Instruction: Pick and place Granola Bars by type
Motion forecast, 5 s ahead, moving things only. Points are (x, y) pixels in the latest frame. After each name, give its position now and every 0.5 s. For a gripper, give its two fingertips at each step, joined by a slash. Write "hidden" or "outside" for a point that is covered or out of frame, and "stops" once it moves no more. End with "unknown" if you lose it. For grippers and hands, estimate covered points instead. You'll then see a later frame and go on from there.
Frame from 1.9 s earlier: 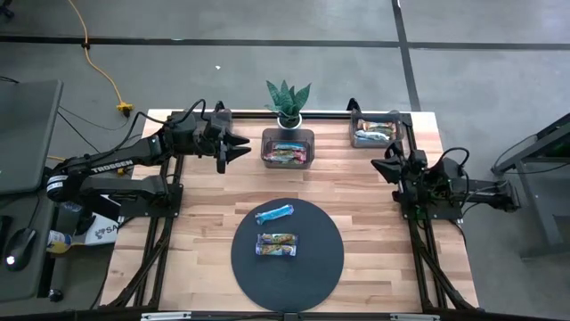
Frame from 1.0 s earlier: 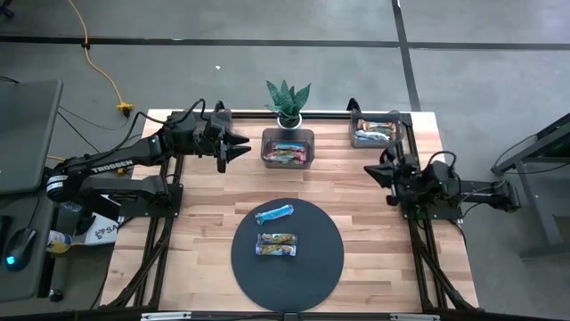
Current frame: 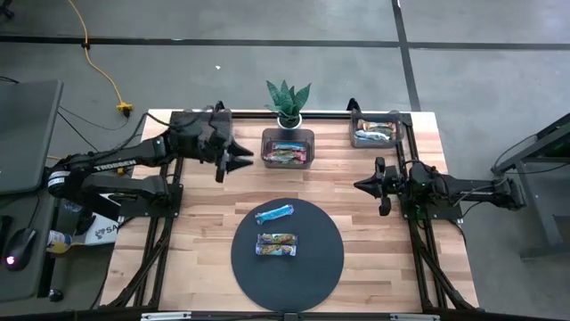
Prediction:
robot's left gripper: (253, 155)/(253, 163) (263, 189)/(263, 198) (264, 205)/(265, 214) (276, 204)/(276, 216) (272, 202)/(275, 218) (272, 203)/(275, 219) (272, 204)/(275, 219) (273, 204)/(275, 216) stops

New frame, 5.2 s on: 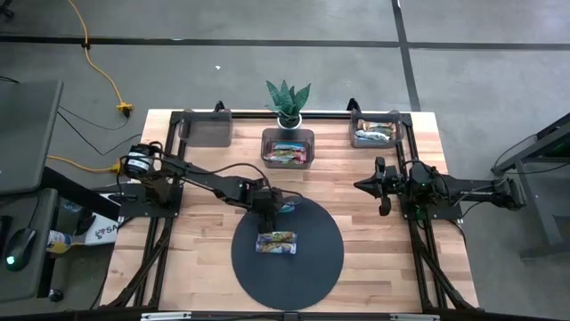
blue granola bar: (276, 210) (276, 212) (277, 214) (277, 216) (277, 216) (277, 216) (277, 215) (277, 214) (280, 211) (281, 197) (262, 159)
robot's left gripper: (274, 205)/(275, 212) (276, 201)/(277, 209) (276, 210)/(276, 217) (276, 212)/(276, 219) (276, 209)/(276, 221) (274, 210)/(274, 222) (274, 210)/(274, 219) (274, 211)/(274, 214) (278, 209)/(278, 211) (280, 199)/(280, 201) (260, 158)/(260, 161)

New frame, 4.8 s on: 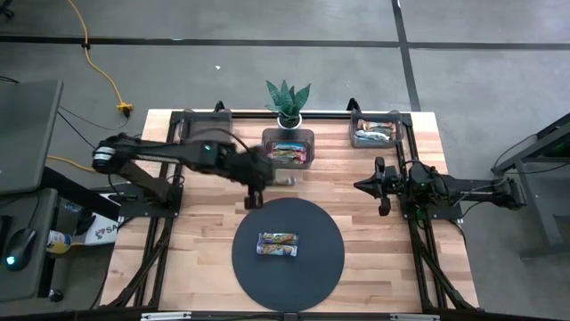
blue granola bar: (277, 181) (241, 131) (215, 100) (208, 104) (208, 119) (207, 126) (209, 128) (209, 133) (209, 136) stops
robot's left gripper: (271, 179)/(271, 182) (234, 129)/(235, 131) (206, 98)/(208, 100) (207, 109)/(208, 111) (203, 116)/(204, 118) (201, 121)/(201, 123) (210, 125)/(210, 127) (211, 131)/(211, 133) (211, 133)/(212, 137) (208, 128)/(211, 138) (222, 130)/(225, 139)

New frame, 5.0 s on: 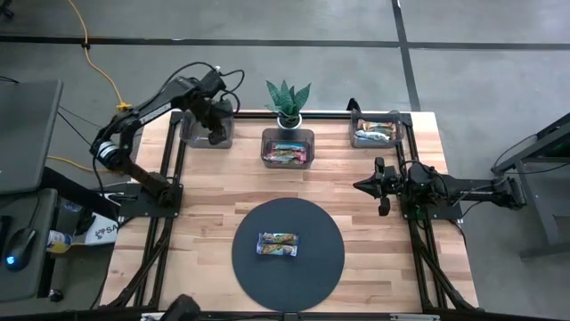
robot's left gripper: (222, 130)/(225, 139) (248, 167)/(244, 176) (265, 207)/(261, 221) (274, 218)/(273, 231) (277, 225)/(276, 237) (279, 229)/(277, 242) (279, 228)/(277, 241) (277, 229)/(275, 242) (277, 231)/(275, 243) (276, 235)/(276, 240) (278, 229)/(277, 233)

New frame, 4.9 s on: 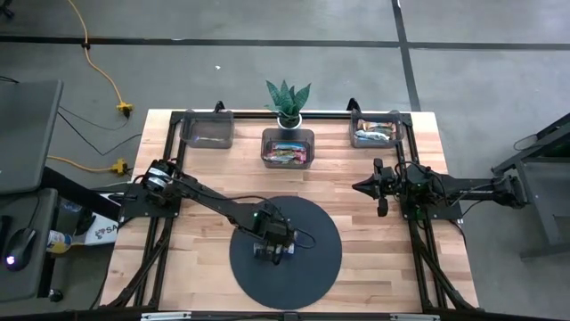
yellow and purple granola bar: (278, 235) (270, 197) (262, 158) (241, 121) (210, 84) (209, 94) (209, 104) (209, 115) (211, 125) (212, 131) (213, 133)
robot's left gripper: (277, 230)/(276, 235) (285, 221)/(284, 227) (272, 164)/(273, 170) (237, 116)/(238, 121) (202, 89)/(205, 93) (199, 99)/(201, 104) (203, 111)/(204, 115) (201, 122)/(202, 125) (203, 132)/(204, 135) (213, 132)/(214, 136) (211, 129)/(213, 137)

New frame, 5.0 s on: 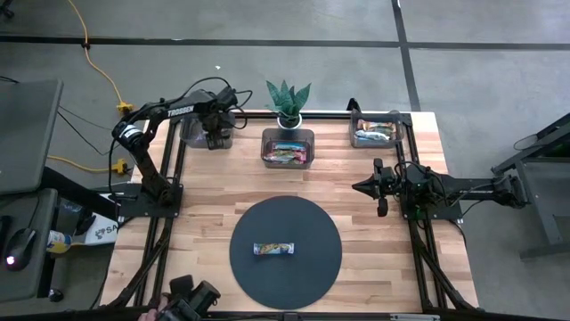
robot's left gripper: (211, 129)/(213, 137) (211, 120)/(214, 130) (231, 115)/(234, 125) (242, 123)/(240, 135) (257, 161)/(253, 175) (270, 201)/(268, 215) (273, 224)/(271, 237) (276, 233)/(275, 245) (276, 240)/(274, 253) (271, 239)/(270, 252) (270, 241)/(269, 253)

